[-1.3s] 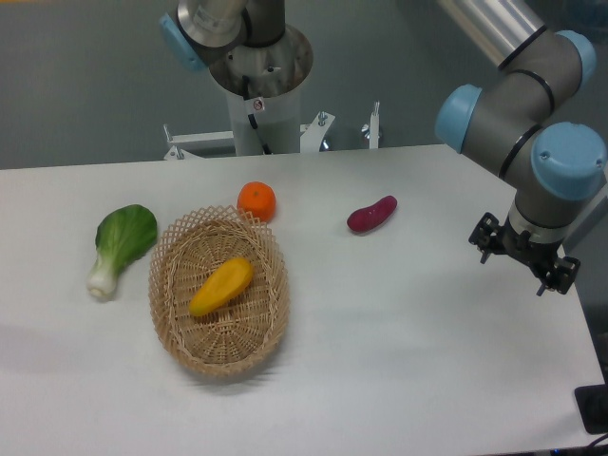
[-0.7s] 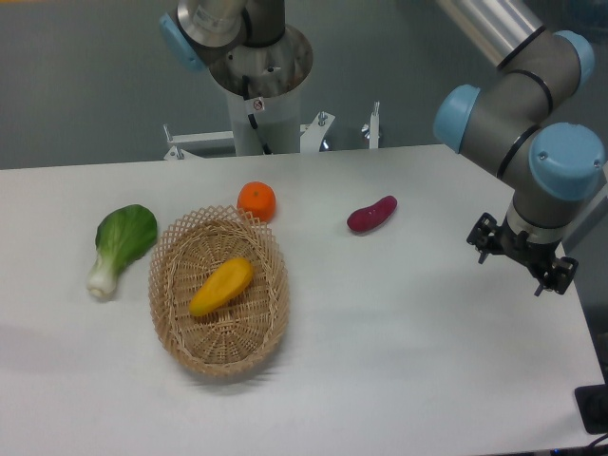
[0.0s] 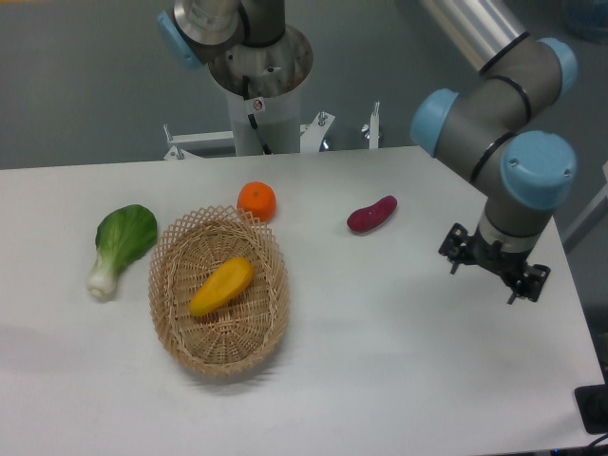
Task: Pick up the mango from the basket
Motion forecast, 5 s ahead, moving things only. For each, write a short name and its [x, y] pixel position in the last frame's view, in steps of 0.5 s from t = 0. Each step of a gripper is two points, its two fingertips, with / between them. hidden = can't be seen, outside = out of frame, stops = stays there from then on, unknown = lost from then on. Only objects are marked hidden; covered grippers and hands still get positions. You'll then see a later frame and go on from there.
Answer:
yellow mango: [221, 286] [221, 286] [221, 286] [221, 286] [221, 286] [221, 286] [221, 287] [220, 288] [233, 291] [267, 295] [332, 297]
gripper: [510, 299]/[457, 272] [439, 308]/[388, 280] [369, 305]/[322, 273] [303, 290]/[262, 257] [257, 281]/[220, 247] [261, 283]/[224, 252] [256, 282]/[219, 251] [239, 275]/[234, 271] [251, 272]/[250, 271] [283, 279]/[281, 278] [335, 281]/[332, 280]

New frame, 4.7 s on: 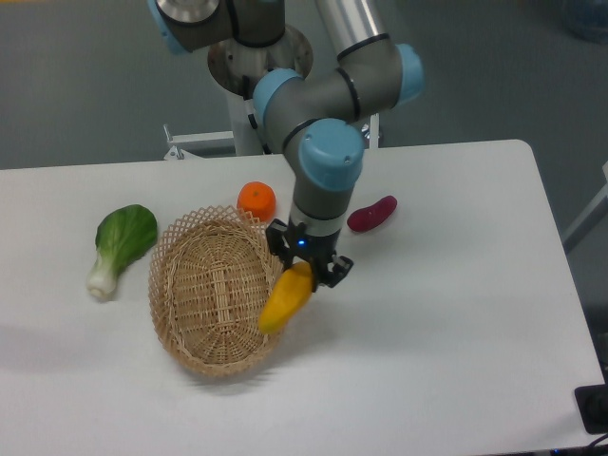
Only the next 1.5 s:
yellow mango: [286, 297] [369, 297] [453, 297] [476, 293]
gripper: [301, 280]/[298, 279] [370, 284]/[368, 283] [467, 278]/[465, 278] [499, 268]/[494, 265]

